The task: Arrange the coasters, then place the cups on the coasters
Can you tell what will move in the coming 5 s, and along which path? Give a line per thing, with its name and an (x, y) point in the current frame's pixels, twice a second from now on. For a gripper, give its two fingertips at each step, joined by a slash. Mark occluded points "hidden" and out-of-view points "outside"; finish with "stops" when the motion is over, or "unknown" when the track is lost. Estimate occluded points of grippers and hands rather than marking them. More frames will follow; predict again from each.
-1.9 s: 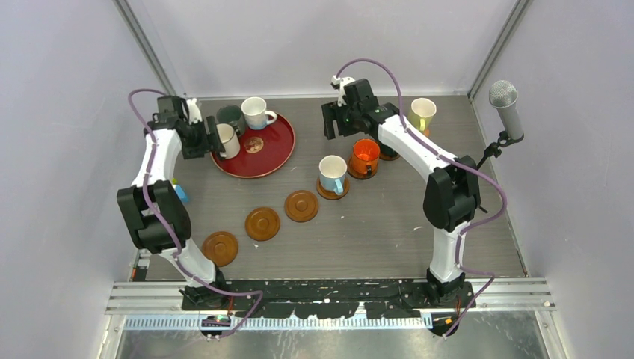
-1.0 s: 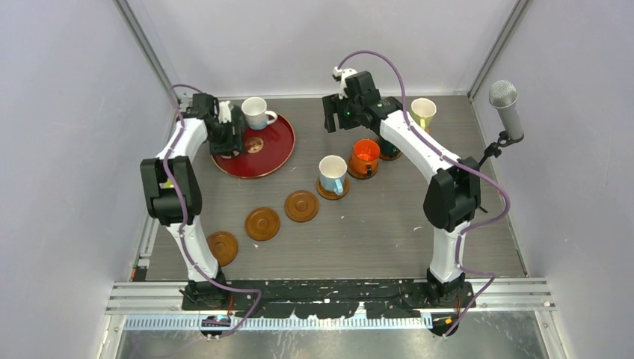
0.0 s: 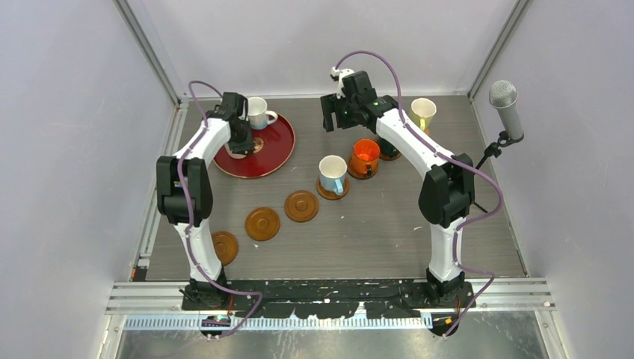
white mug with black rim: (238, 143) (255, 144) (262, 146) (263, 146) (263, 146) (263, 146) (263, 146) (263, 146) (269, 150) (282, 176) (295, 187)
robot's left gripper: (247, 153)/(252, 152) (265, 157)/(269, 156) (264, 157)/(285, 152) (201, 151)/(228, 142) (192, 168)/(220, 159) (184, 170)/(214, 162) (182, 170)/(212, 162) (183, 167)/(212, 159) (183, 164)/(213, 156) (186, 167)/(215, 160) (188, 170)/(217, 162)
robot's right gripper: (325, 126)/(346, 121) (324, 127)/(344, 121) (319, 130)/(339, 123) (284, 152)/(302, 141) (268, 166)/(283, 154) (270, 163)/(280, 155) (271, 158)/(274, 155) (273, 156)/(275, 154) (276, 150)/(279, 149) (295, 181)/(298, 179) (307, 200)/(310, 198)

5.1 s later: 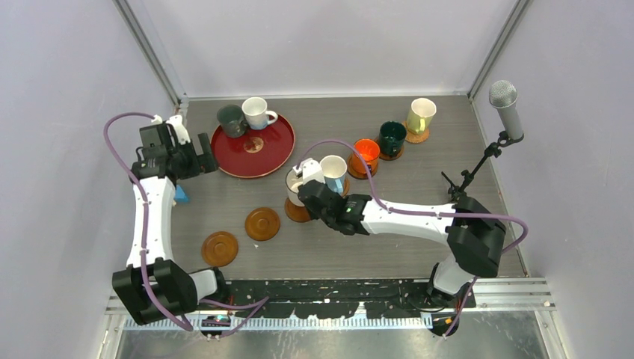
robot's left gripper: (188, 171)/(217, 163) (188, 174)/(217, 166) (189, 178)/(218, 171) (189, 180)/(218, 173) (191, 180)/(220, 174) (201, 158)/(230, 154) (218, 125)/(245, 118) (225, 125)/(249, 118) (227, 130)/(244, 125) (226, 134)/(238, 130) (231, 135)/(235, 134)
robot's right gripper: (309, 201)/(312, 199) (306, 206)/(310, 205) (306, 210)/(310, 209) (301, 214)/(309, 211) (297, 217)/(313, 211) (299, 183)/(321, 174) (324, 147)/(346, 142) (331, 142)/(353, 139) stops

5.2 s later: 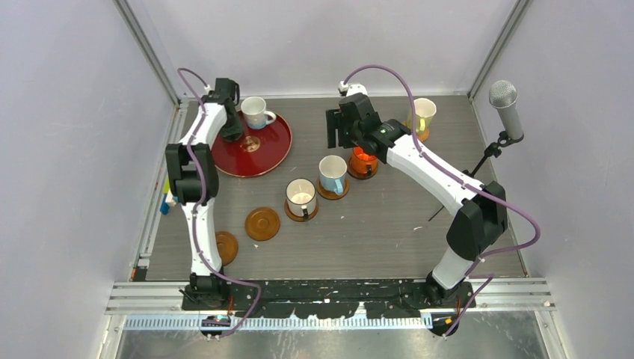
dark grey mug: (230, 126) (223, 129) (240, 159) (253, 194) (257, 209) stops
robot's left gripper: (231, 137)/(234, 136) (225, 141)/(228, 139) (240, 171)/(244, 170) (250, 211)/(254, 210) (253, 224)/(257, 223) (253, 228)/(258, 227) (253, 232)/(265, 229) (257, 233)/(279, 230) (263, 233)/(285, 231) (252, 205)/(282, 211) (240, 137)/(269, 136)
robot's right gripper: (331, 138)/(353, 135) (333, 142)/(355, 138) (341, 142)/(364, 138) (350, 147)/(373, 142) (352, 148)/(375, 142) (352, 148)/(375, 142) (352, 150)/(375, 144) (352, 150)/(375, 144) (352, 150)/(375, 144) (346, 147)/(369, 141) (341, 136)/(363, 129)

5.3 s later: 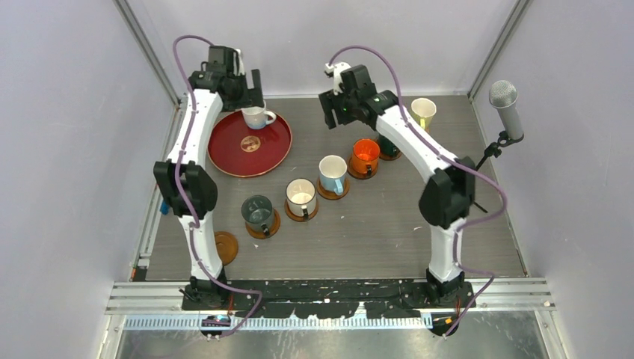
white mug with pale blue base: (256, 113) (256, 113) (256, 113) (255, 113) (253, 114) (253, 115) (255, 117) (256, 117) (255, 115) (248, 117) (236, 125)
robot's left gripper: (235, 109)/(263, 104) (206, 138)/(232, 129) (201, 139)/(228, 130) (197, 141)/(225, 131) (192, 141)/(220, 131) (194, 138)/(220, 128) (214, 118)/(238, 114) (241, 122)/(259, 121) (246, 126)/(259, 125) (251, 128)/(255, 127) (234, 140)/(238, 140)
robot's right gripper: (327, 122)/(345, 114) (292, 125)/(305, 115) (269, 122)/(281, 110) (265, 126)/(275, 116) (259, 130)/(265, 122) (251, 139)/(257, 131) (256, 108)/(264, 98) (285, 92)/(295, 83) (301, 93)/(311, 85) stops

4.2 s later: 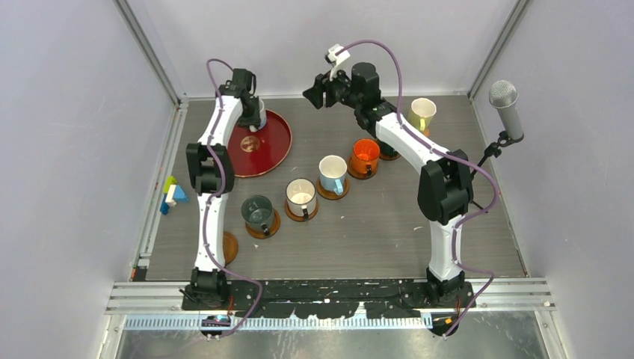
white mug with pale blue base: (254, 114) (244, 120) (229, 129) (213, 146) (208, 190) (209, 214) (211, 232) (209, 236) (212, 238) stops
robot's left gripper: (250, 128)/(257, 127) (242, 134)/(245, 134) (228, 144)/(232, 143) (212, 160)/(216, 158) (210, 208)/(214, 206) (210, 232)/(214, 229) (213, 246)/(217, 243) (214, 246)/(218, 243) (212, 252)/(226, 242) (208, 258)/(229, 246) (203, 242)/(233, 227)
robot's right gripper: (303, 94)/(314, 86) (304, 93)/(315, 85) (305, 95)/(316, 87) (309, 106)/(320, 99) (312, 114)/(323, 106) (313, 128)/(323, 121) (314, 136)/(323, 128) (314, 136)/(323, 128) (314, 134)/(324, 126) (314, 129)/(323, 120) (313, 126)/(323, 117)

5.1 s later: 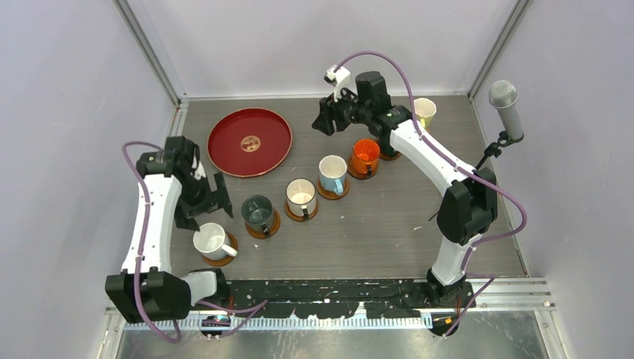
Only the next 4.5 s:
robot's left gripper: (200, 228)/(232, 215) (232, 189)/(245, 201) (241, 222)/(241, 224) (247, 233)/(245, 238) (246, 236)/(240, 244) (243, 240)/(235, 250) (239, 246)/(230, 256) (238, 245)/(227, 256) (253, 204)/(247, 218) (254, 141)/(262, 158)
robot's right gripper: (313, 126)/(323, 117) (313, 126)/(323, 117) (314, 128)/(324, 120) (316, 133)/(326, 125) (317, 133)/(327, 125) (318, 133)/(328, 125) (318, 133)/(328, 125) (318, 133)/(328, 125) (319, 122)/(330, 113) (336, 110)/(352, 102)

